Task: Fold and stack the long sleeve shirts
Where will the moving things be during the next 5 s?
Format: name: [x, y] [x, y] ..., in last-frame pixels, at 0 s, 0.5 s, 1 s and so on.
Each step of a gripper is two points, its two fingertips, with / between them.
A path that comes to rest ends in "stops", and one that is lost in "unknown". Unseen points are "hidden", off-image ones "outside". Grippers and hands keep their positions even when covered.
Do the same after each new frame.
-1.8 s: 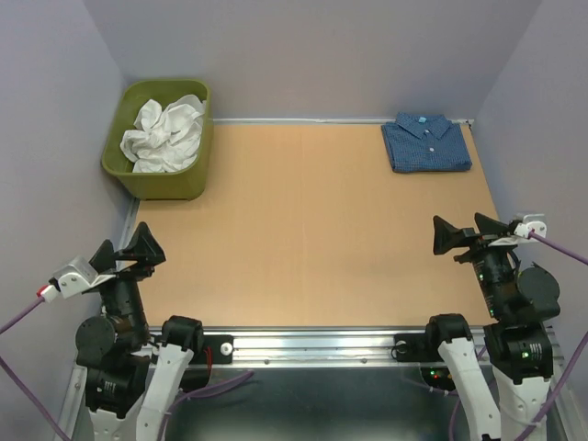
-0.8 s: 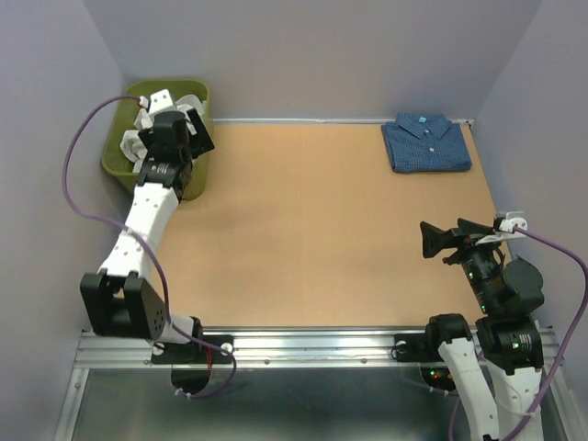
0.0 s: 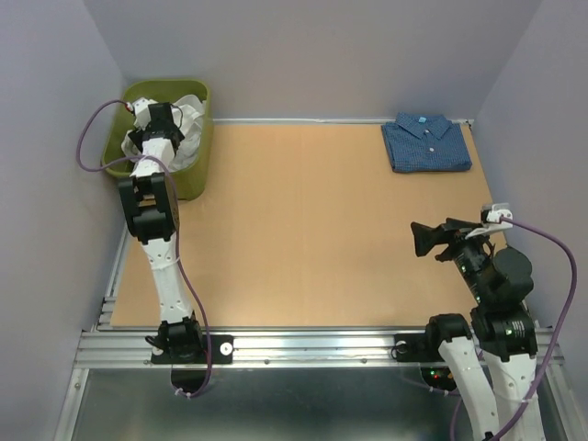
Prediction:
white long sleeve shirt: [165, 136] [162, 127] [150, 60] [225, 144] [285, 211] [285, 211] [287, 211] [307, 219] [324, 234] [320, 234] [323, 229]
robot's left gripper: [150, 154]/[169, 141] [158, 136]/[158, 136] outside [271, 81]/[273, 81] [244, 222]/[264, 220] [229, 233]/[246, 221] [230, 236]/[245, 224] [302, 234]/[302, 234] [329, 254]/[329, 254] [294, 178]/[294, 178] [251, 178]/[278, 175]
robot's right gripper: [411, 221]/[443, 217] [407, 221]/[437, 217] [407, 222]/[437, 217] [408, 222]/[439, 214] [376, 225]/[398, 219] [343, 236]/[362, 234] [326, 235]/[345, 231] [347, 243]/[350, 242] [357, 255]/[357, 255] [322, 286]/[325, 285] [337, 231]/[358, 231]

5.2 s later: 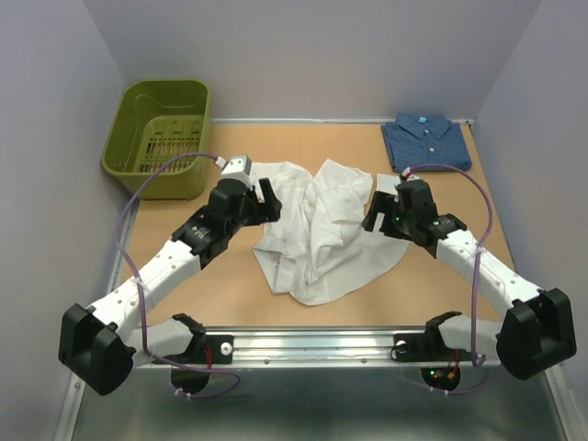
white long sleeve shirt: [323, 228] [323, 228] [324, 226] [329, 215] [343, 210] [349, 208] [349, 208] [349, 208] [345, 157] [335, 105] [339, 153]
robot's left gripper: [254, 207]/[281, 205] [263, 267]/[285, 266] [273, 271]/[288, 270] [272, 251]/[272, 251] [275, 231]/[289, 230] [331, 259]/[349, 261] [351, 257]/[364, 257] [357, 256]/[357, 256] [320, 165]/[320, 165] [255, 58]/[255, 58] [277, 110]/[277, 110]
robot's right gripper: [363, 223]/[389, 229] [395, 225]/[419, 240] [398, 238]/[405, 242] [424, 225]/[424, 225] [437, 192]/[437, 192] [428, 209]/[428, 209] [426, 215]/[426, 215] [426, 216]/[426, 216] [449, 160]/[449, 160] [512, 63]/[512, 63] outside

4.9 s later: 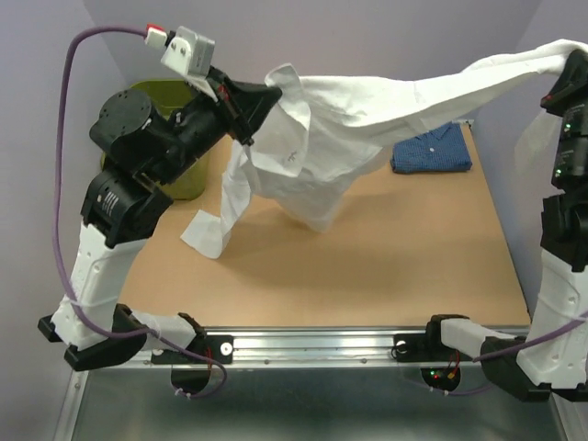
white long sleeve shirt: [335, 138] [354, 211] [299, 237] [299, 235] [299, 235] [299, 235] [297, 235] [301, 232] [310, 224] stops
robot's left gripper: [278, 87]/[278, 87] [276, 148]/[276, 148] [237, 164]/[255, 157] [230, 173]/[255, 171] [242, 193]/[263, 195] [248, 196]/[265, 198] [254, 200]/[259, 200] [223, 193]/[223, 193] [232, 189]/[232, 189] [226, 183]/[246, 176] [259, 193]/[282, 193]
robot's right gripper: [586, 47]/[586, 47] [530, 30]/[530, 30] [369, 120]/[393, 122] [381, 163]/[407, 171] [392, 234]/[417, 246] [405, 233]/[428, 247] [403, 234]/[417, 243] [422, 226]/[422, 226] [445, 182]/[447, 183] [434, 177]/[457, 192] [413, 231]/[434, 248]

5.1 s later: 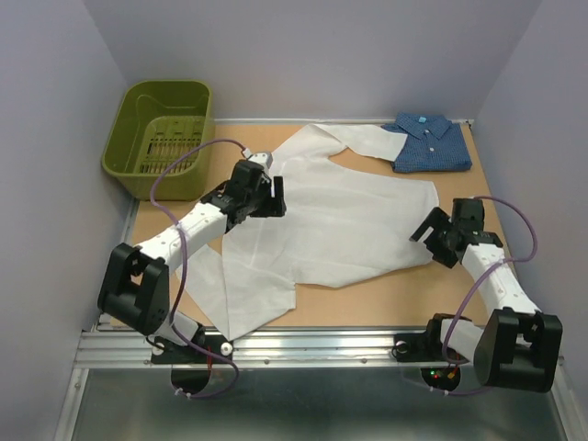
white long sleeve shirt: [309, 223] [309, 223] [292, 218] [288, 217] [288, 217] [288, 217] [288, 217] [293, 218] [298, 220] [302, 221] [303, 222]
robot's left gripper: [262, 208]/[284, 208] [259, 227]/[278, 222] [249, 230]/[266, 220] [297, 210]/[321, 221] [355, 244]/[369, 261] [355, 243]/[365, 255] [356, 244]/[356, 244] [359, 214]/[359, 214] [355, 232]/[355, 232] [336, 253]/[352, 255] [273, 227]/[291, 225]
robot's right gripper: [411, 238]/[431, 255] [410, 248]/[419, 255] [401, 208]/[406, 212] [404, 193]/[428, 208] [418, 197]/[443, 214] [416, 207]/[440, 225] [408, 211]/[430, 228] [397, 215]/[418, 230] [388, 233]/[407, 245] [391, 231]/[412, 243] [376, 240]/[396, 252]

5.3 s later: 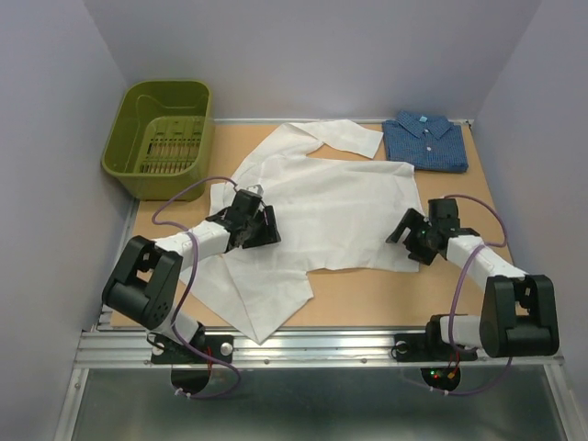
white long sleeve shirt: [303, 222] [306, 229] [306, 229] [311, 235] [317, 240] [321, 243] [321, 243] [321, 241] stops
robot's left gripper: [263, 242]/[280, 239] [260, 259]/[277, 255] [264, 223]/[281, 221] [263, 215]/[279, 212] [257, 247]/[273, 243] [254, 225]/[270, 221] [277, 192]/[281, 191] [267, 189]/[270, 188] [259, 185]/[266, 183] [250, 205]/[269, 199] [247, 245]/[262, 239]
robot's right gripper: [387, 240]/[407, 255] [406, 244]/[424, 262] [372, 217]/[396, 226] [369, 212]/[394, 219] [383, 228]/[409, 237] [389, 216]/[415, 226] [388, 214]/[406, 220] [390, 217]/[407, 223] [393, 214]/[412, 221] [391, 220]/[412, 229] [389, 237]/[410, 246]

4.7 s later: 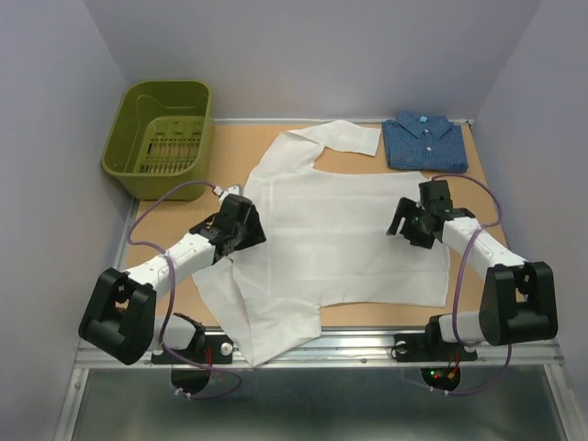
white long sleeve shirt: [321, 240] [322, 238] [320, 222] [320, 220] [320, 221] [321, 221] [323, 222] [325, 223] [325, 222] [323, 217] [322, 210]
robot's left gripper: [247, 240]/[263, 235] [249, 234]/[263, 228] [250, 212]/[264, 204] [231, 242]/[245, 233] [241, 275]/[252, 268] [251, 273]/[257, 269] [258, 266]/[258, 266] [258, 265]/[258, 265] [252, 267]/[252, 267] [246, 256]/[246, 256] [250, 233]/[250, 233]
robot's right gripper: [389, 233]/[410, 242] [390, 238]/[412, 246] [390, 215]/[411, 223] [410, 219]/[435, 237] [423, 239]/[445, 261] [424, 253]/[443, 277] [429, 264]/[444, 285] [439, 273]/[442, 277] [442, 272]/[442, 272] [447, 253]/[447, 253] [442, 238]/[443, 238]

